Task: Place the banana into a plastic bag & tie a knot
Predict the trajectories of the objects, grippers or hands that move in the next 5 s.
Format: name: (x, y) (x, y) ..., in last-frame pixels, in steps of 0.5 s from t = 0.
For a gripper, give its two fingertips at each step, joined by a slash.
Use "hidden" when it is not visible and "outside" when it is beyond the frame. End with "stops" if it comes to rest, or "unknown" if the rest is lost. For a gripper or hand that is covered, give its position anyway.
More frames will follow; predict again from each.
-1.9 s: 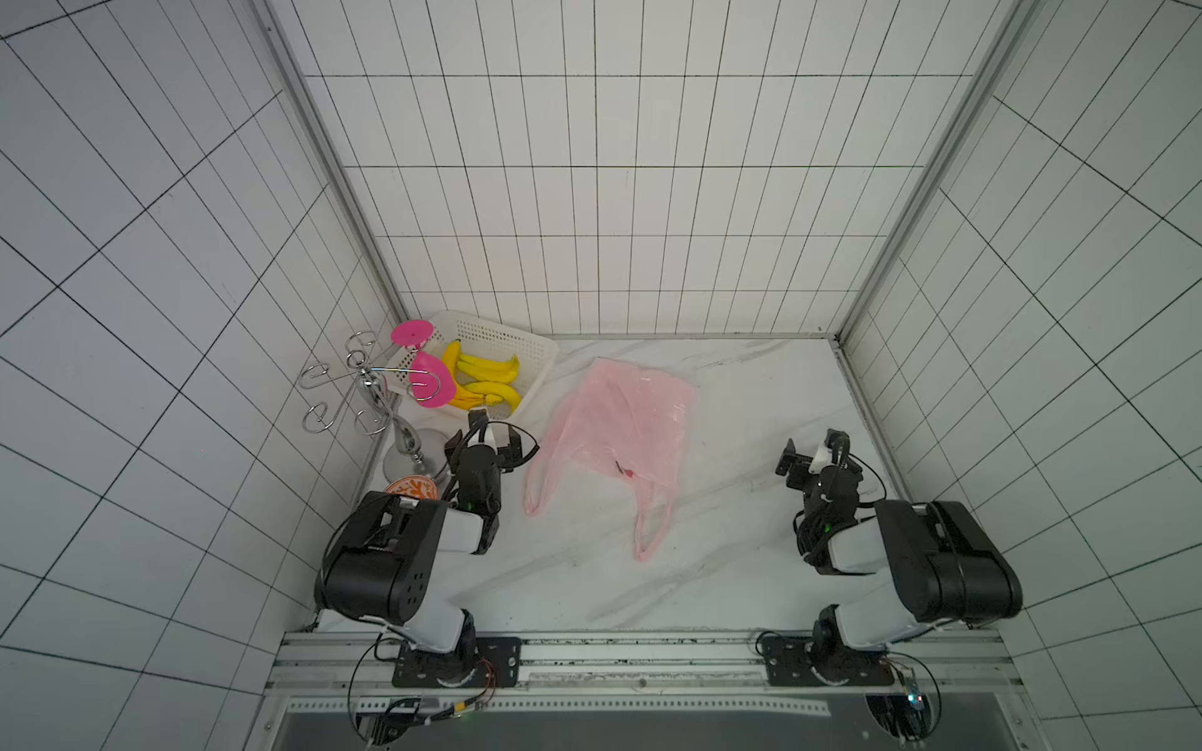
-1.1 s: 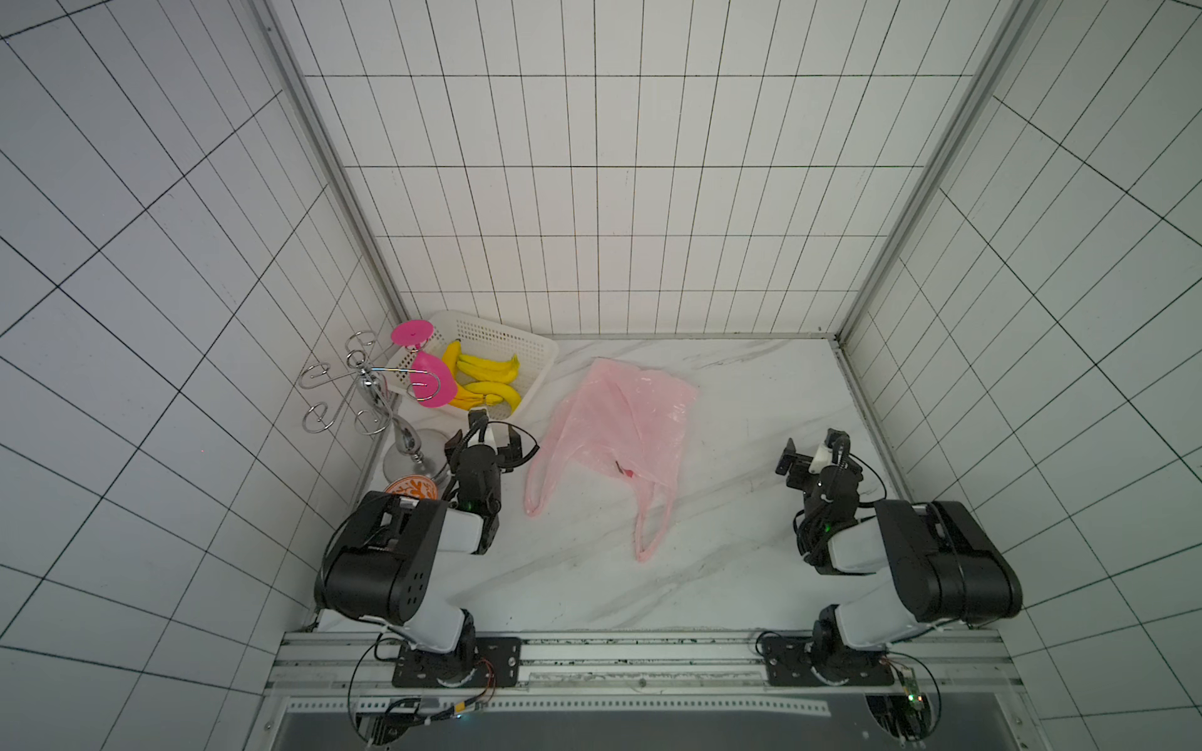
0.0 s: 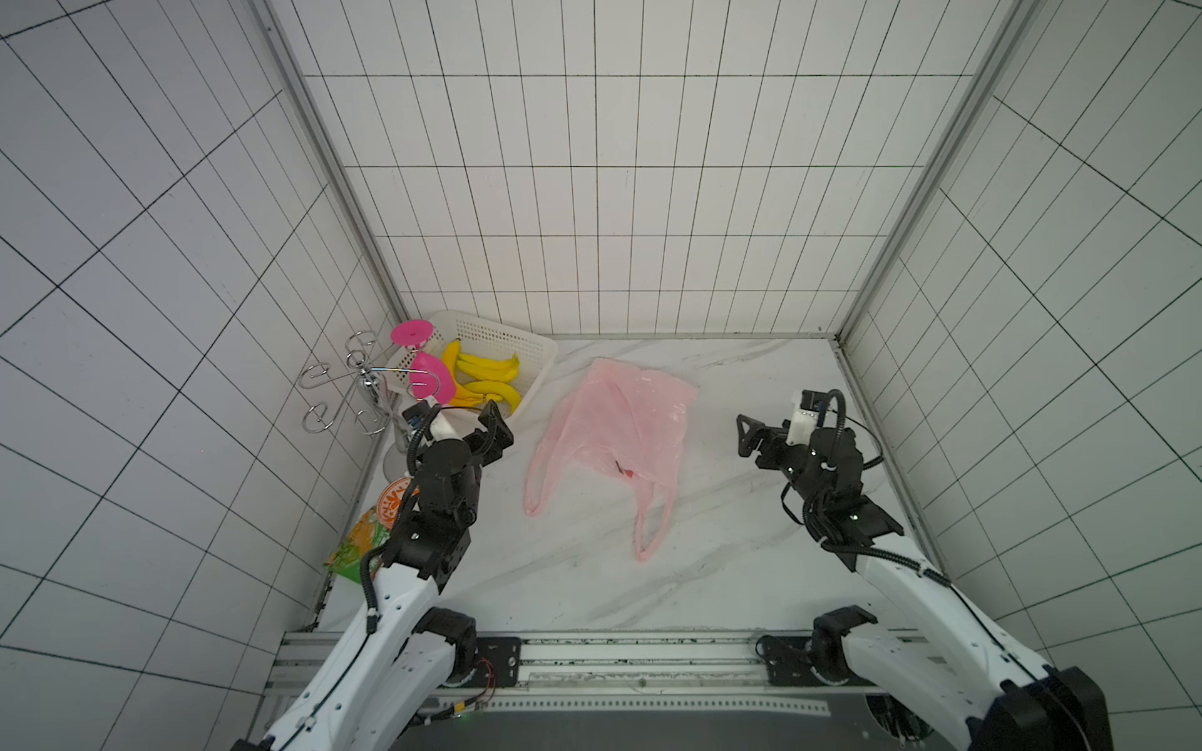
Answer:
pink plastic bag: (620, 432) (620, 432) (620, 432) (623, 430) (633, 425) (640, 430) (647, 441) (646, 450) (644, 458) stops
robot's left gripper: (450, 428)/(492, 404) (513, 466)/(557, 460) (545, 485)/(589, 489) (558, 471)/(600, 475) (563, 456)/(607, 464) (577, 451)/(621, 464) (589, 424)/(608, 428) (599, 421)/(600, 421) (612, 419)/(612, 419) (616, 419)/(617, 418) (609, 432)/(609, 432)
robot's right gripper: (740, 417)/(783, 423) (665, 475)/(701, 466) (655, 495)/(684, 490) (667, 491)/(671, 490) (676, 486)/(676, 485) (675, 480)/(676, 479) (679, 485)/(680, 484) (698, 491)/(715, 485) (681, 477)/(716, 466) (656, 509)/(693, 499) (691, 476)/(692, 475)

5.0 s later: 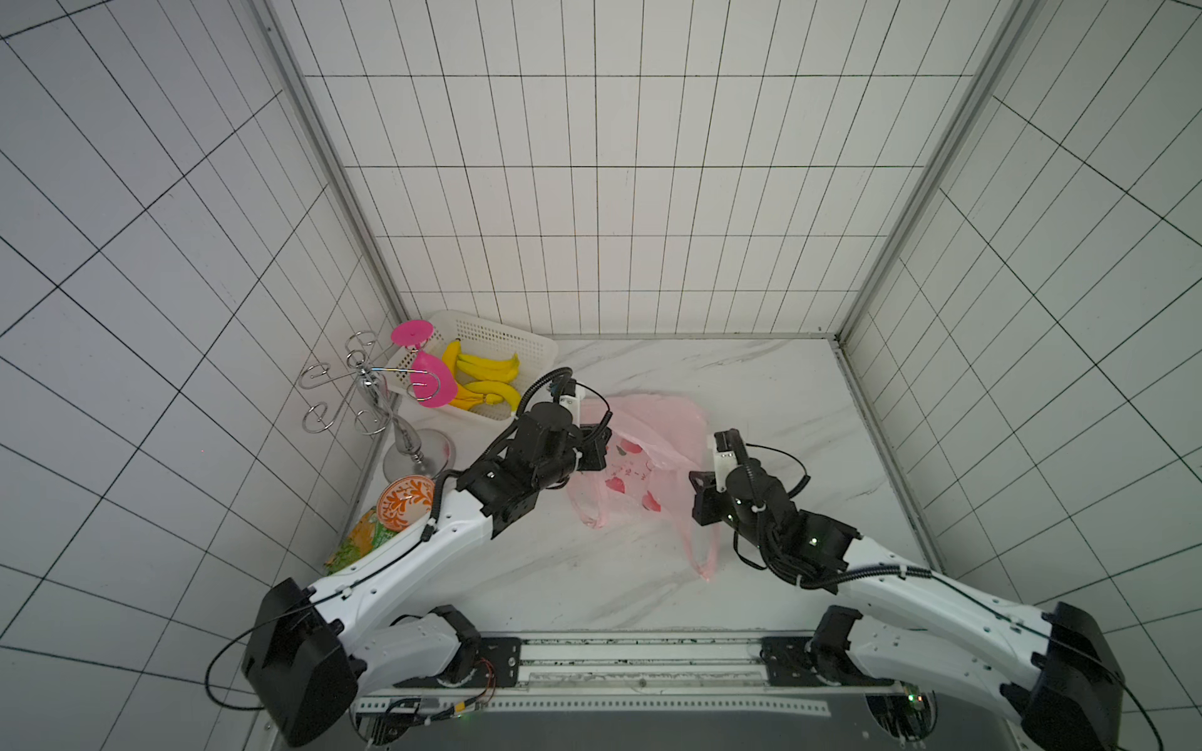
pink plastic bag: (646, 462) (650, 473) (665, 449) (642, 438) (656, 436) (698, 436) (702, 438) (700, 439) (699, 439) (703, 440) (712, 441)
white plastic basket: (485, 370) (485, 370) (485, 370) (485, 370) (485, 370) (485, 370) (485, 370) (485, 370) (485, 370) (487, 372) (509, 381)
small yellow banana bunch: (488, 368) (488, 368) (488, 368) (488, 368) (488, 368) (488, 368) (488, 368) (488, 368) (488, 368) (501, 372) (543, 387)
single yellow banana: (494, 391) (494, 391) (494, 391) hidden hidden hidden (498, 391) (498, 391) (498, 391) (505, 393) (531, 408)
pair of long yellow bananas: (456, 379) (456, 379) (456, 379) (456, 379) (456, 379) (456, 379) (456, 379) (456, 379) (456, 379) (461, 378) (484, 382)
robot's left gripper: (609, 432)/(609, 432) (616, 413)/(617, 413) (610, 390)/(625, 389) (542, 390)/(581, 384) (519, 411)/(558, 401) (511, 372)/(546, 359) (507, 366)/(532, 360) (506, 354)/(528, 352) (511, 357)/(527, 357) (524, 358)/(526, 358) (574, 379)/(576, 379)
robot's right gripper: (691, 476)/(692, 475) (671, 505)/(671, 505) (665, 499)/(666, 499) (677, 471)/(678, 471) (701, 455)/(702, 455) (730, 442)/(731, 442) (739, 440)/(740, 440) (737, 444)/(738, 444) (736, 446)/(737, 446) (736, 448)/(737, 448) (754, 450)/(755, 450)

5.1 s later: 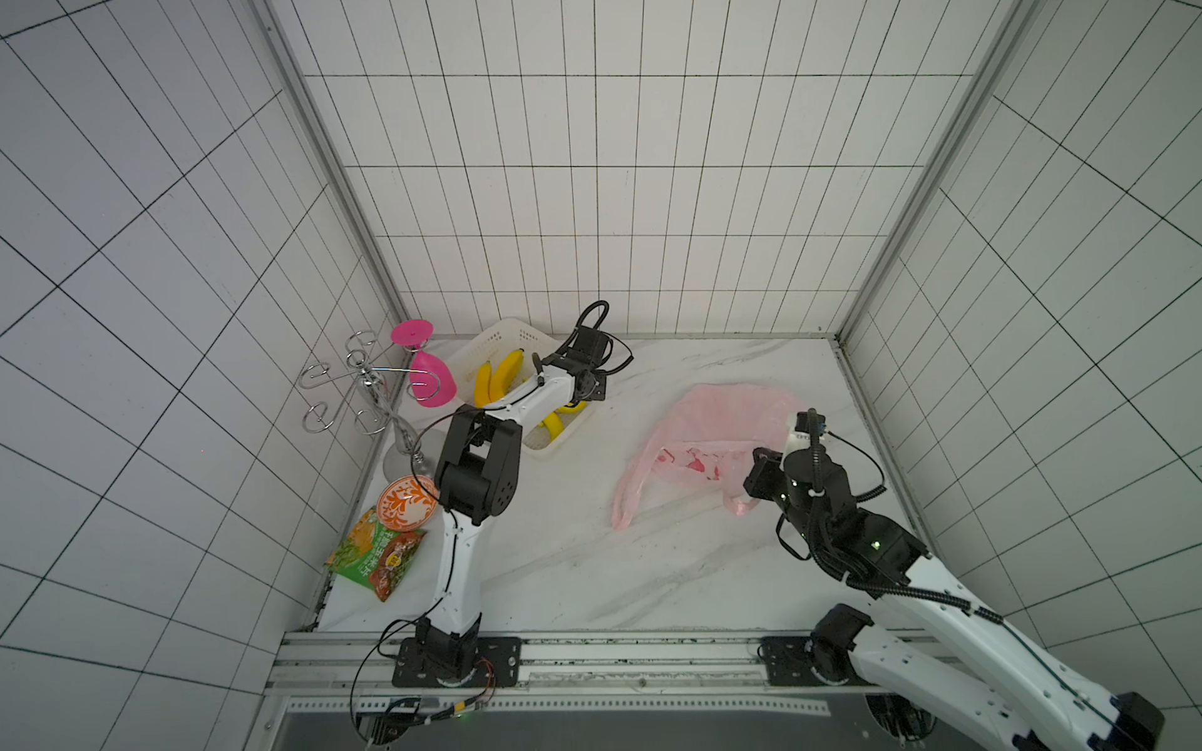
white plastic basket: (520, 385) (534, 393) stops
small yellow banana bunch: (560, 394) (569, 398) (608, 437) (667, 483) (665, 474) (665, 446) (689, 423) (705, 432) stops
robot's left gripper: (587, 388)/(588, 388) (595, 388)/(596, 388) (628, 433)/(629, 433) (677, 489)/(678, 489) (670, 472)/(671, 472) (668, 442)/(668, 442) (699, 393)/(700, 393) (713, 415)/(726, 418) (681, 423)/(714, 435) (547, 391)/(582, 385) (543, 425)/(573, 419)
robot's right gripper: (757, 450)/(758, 451) (749, 456)/(750, 456) (738, 450)/(739, 451) (733, 451)/(734, 451) (729, 452)/(729, 452) (718, 454)/(719, 454) (722, 475)/(723, 475) (728, 481)/(728, 481) (741, 477)/(742, 478) stops

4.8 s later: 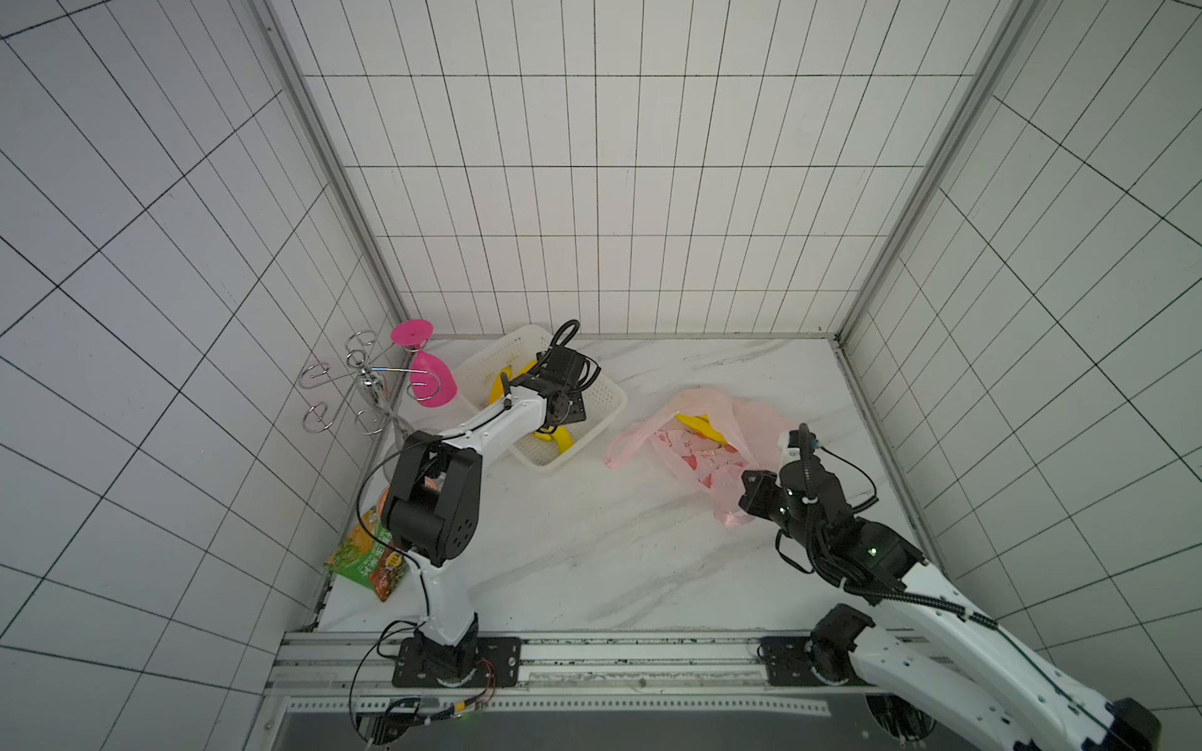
single yellow banana: (550, 430) (554, 430) (556, 427) (615, 418) (672, 429) (716, 436) (723, 450) stops
robot's left gripper: (542, 416)/(573, 410) (549, 430)/(576, 424) (558, 429)/(571, 425) (606, 412)/(621, 411) (691, 463)/(705, 465) (727, 429)/(740, 428) (706, 442)/(736, 441) (636, 425)/(672, 429) (521, 387)/(554, 382) (503, 391)/(531, 388) (511, 399)/(530, 396)

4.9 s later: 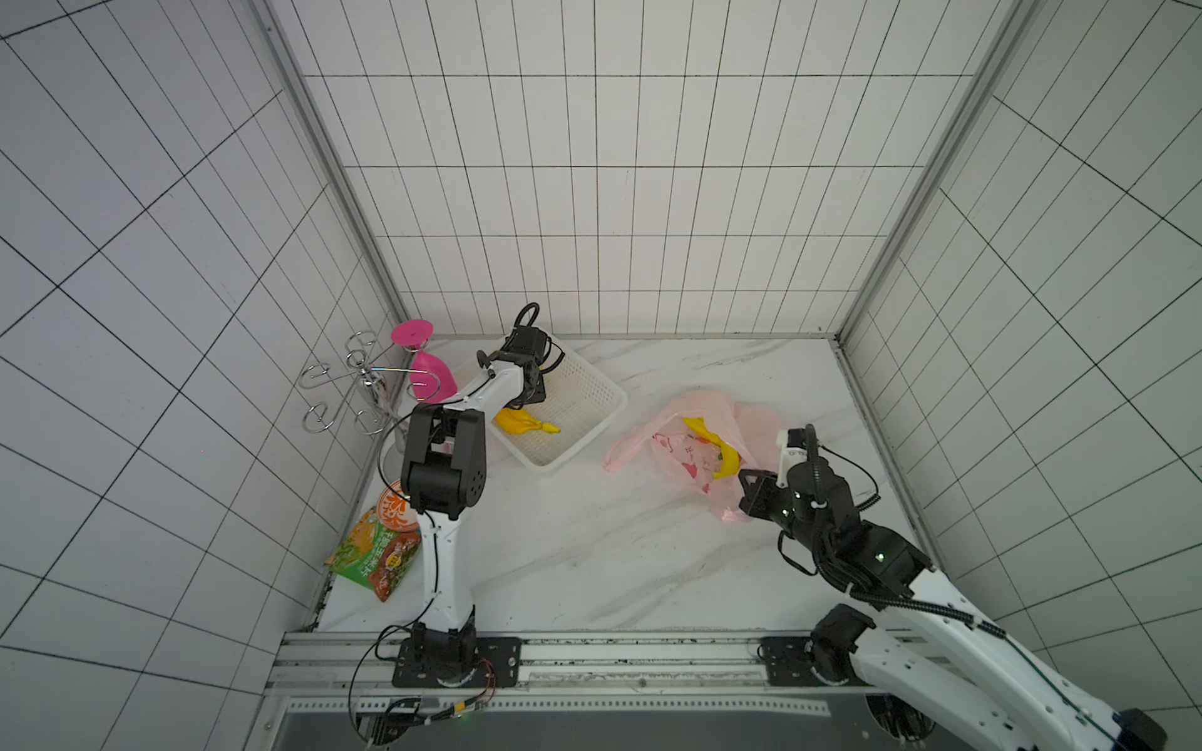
pair of long yellow bananas: (516, 398) (532, 382) (547, 366) (645, 444) (668, 480) (673, 459) (692, 437) (713, 451) stops
robot's left gripper: (509, 398)/(531, 395) (515, 397)/(528, 395) (531, 379)/(545, 376) (637, 451)/(649, 456) (644, 493)/(656, 499) (673, 449)/(686, 453) (683, 421)/(695, 422) (706, 441)/(731, 443) (670, 437)/(704, 447) (609, 444)/(641, 453) (631, 454)/(651, 459)

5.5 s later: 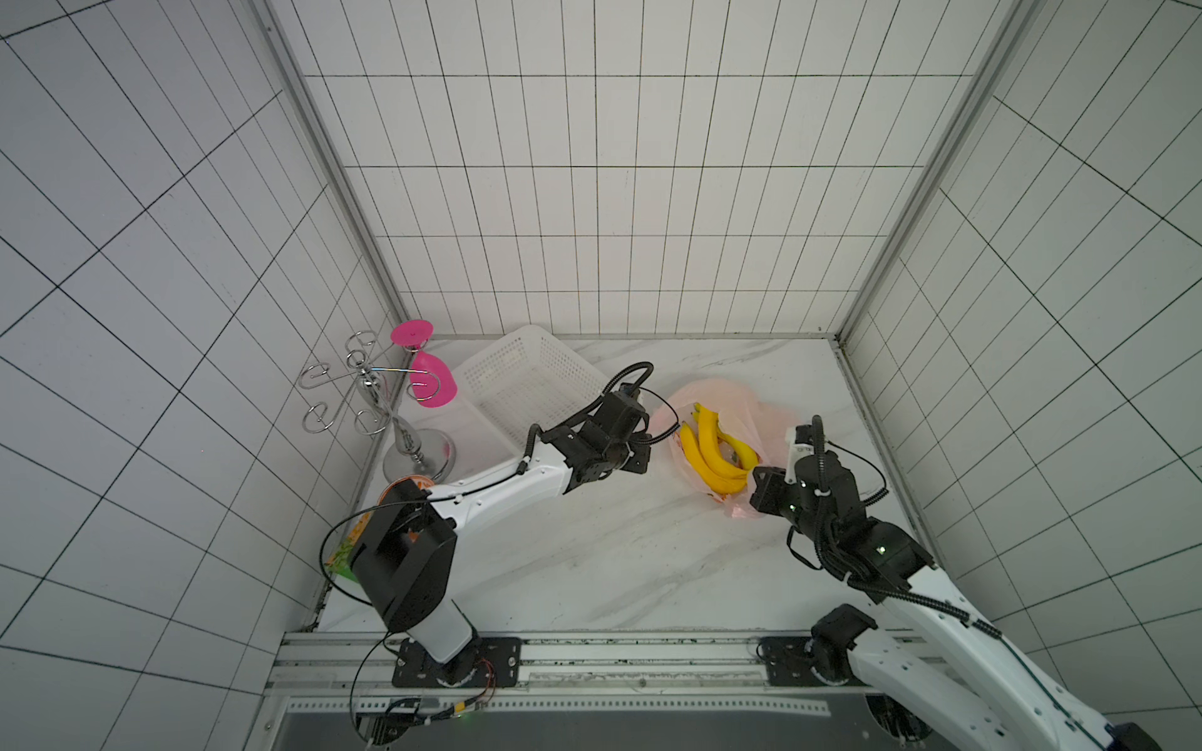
pink plastic bag: (721, 439) (720, 446) (702, 458) (694, 456) (687, 456) (687, 459) (687, 460) (689, 461) (687, 469) (684, 479) (684, 467)
small yellow banana bunch: (719, 430) (702, 432) (676, 447) (676, 447) (674, 449) (677, 454) (678, 456) (684, 461) (685, 470) (684, 481) (684, 469)
single yellow banana: (740, 447) (725, 451) (691, 462) (687, 459) (684, 458) (688, 465) (689, 467) (694, 467) (693, 478) (691, 490) (689, 475)
pair of long yellow bananas: (708, 456) (702, 459) (678, 462) (676, 457) (674, 454) (680, 464) (682, 467) (682, 467) (682, 478) (682, 492) (680, 477)
robot's left gripper: (641, 448)/(642, 448) (624, 430)/(624, 430) (642, 425)/(643, 425) (643, 429)/(644, 429) (646, 437)/(647, 437) (648, 439)/(649, 440) (654, 445)/(655, 445) (629, 433)/(656, 436) (629, 445)/(654, 470) (655, 441)/(676, 468) (660, 436)/(677, 457)
robot's right gripper: (756, 471)/(757, 471) (761, 470)/(762, 470) (747, 436)/(779, 431) (682, 441)/(709, 410) (644, 451)/(663, 412) (634, 448)/(650, 409) (636, 436)/(640, 426) (649, 422)/(650, 420) (658, 437)/(659, 436) stops

